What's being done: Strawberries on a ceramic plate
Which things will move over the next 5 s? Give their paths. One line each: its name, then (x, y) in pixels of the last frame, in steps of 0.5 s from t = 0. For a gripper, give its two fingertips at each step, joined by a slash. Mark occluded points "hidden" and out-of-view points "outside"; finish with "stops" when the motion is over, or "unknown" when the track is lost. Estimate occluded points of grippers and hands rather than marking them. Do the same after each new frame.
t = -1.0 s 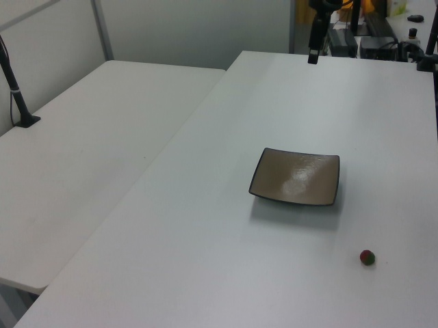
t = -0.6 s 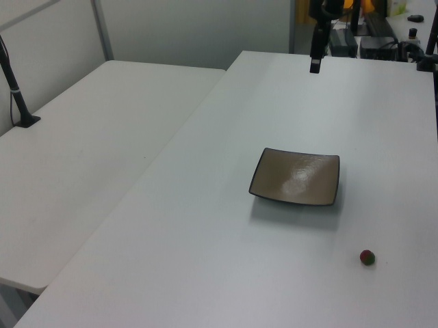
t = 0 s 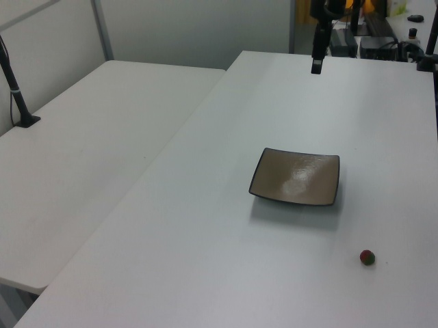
red strawberry: (368, 258) (368, 258) (368, 258) (368, 258) (368, 258) (368, 258) (368, 258) (368, 258) (368, 259) (363, 243) (350, 177)
gripper: (320, 60)/(316, 74) (325, 73)/(325, 89) (345, 105)/(355, 123) (369, 142)/(390, 164) (371, 182)/(395, 205) (358, 210)/(379, 235) (359, 235)/(379, 262) (361, 246)/(379, 270) (366, 256)/(374, 268) (362, 247)/(370, 258) (353, 174)/(359, 184)

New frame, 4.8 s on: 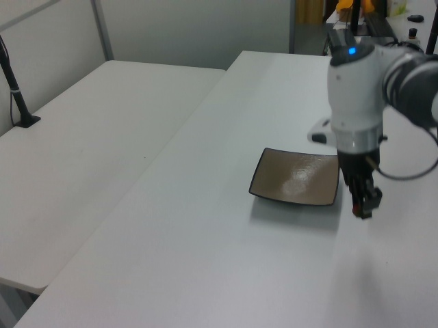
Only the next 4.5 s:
red strawberry: (359, 210) (339, 140) (323, 110) (299, 130) (284, 154) (285, 174) (287, 181) stops
gripper: (359, 211)/(366, 222) (339, 136)/(342, 144) (327, 109)/(327, 116) (303, 125)/(301, 131) (286, 152)/(284, 159) (290, 174)/(288, 182) (293, 176)/(290, 188) (293, 151)/(289, 169) (324, 84)/(318, 98) (340, 52)/(330, 63)

